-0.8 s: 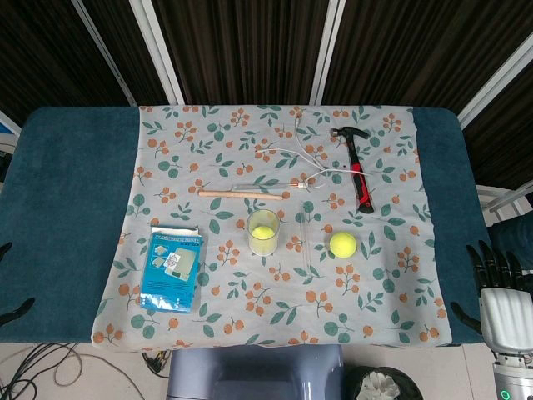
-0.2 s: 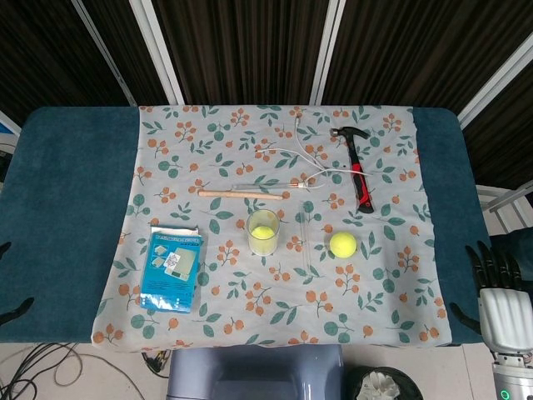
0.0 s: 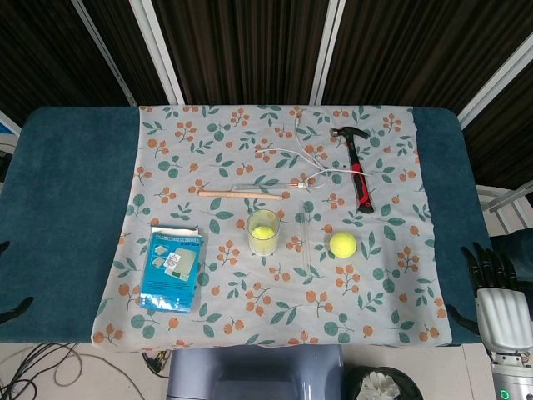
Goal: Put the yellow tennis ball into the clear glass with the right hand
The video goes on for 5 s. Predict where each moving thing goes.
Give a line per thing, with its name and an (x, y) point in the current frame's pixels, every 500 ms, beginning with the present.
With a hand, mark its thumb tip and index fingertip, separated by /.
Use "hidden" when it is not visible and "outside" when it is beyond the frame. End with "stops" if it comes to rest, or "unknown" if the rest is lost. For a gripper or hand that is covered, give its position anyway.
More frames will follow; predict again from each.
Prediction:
yellow tennis ball: (342, 244) (342, 244) (342, 244) (342, 244) (343, 243) (344, 233) (332, 209) (301, 198) (272, 209) (266, 226) (265, 237)
right robot hand: (447, 306)/(462, 248) (426, 302)/(436, 241) (381, 282)/(382, 225) (347, 267)/(344, 215) (339, 260)/(338, 218) (339, 247)/(340, 216) (328, 224)/(328, 193) (298, 215)/(294, 181) (271, 227)/(265, 191) (271, 233)/(261, 188) (304, 221)/(294, 156)

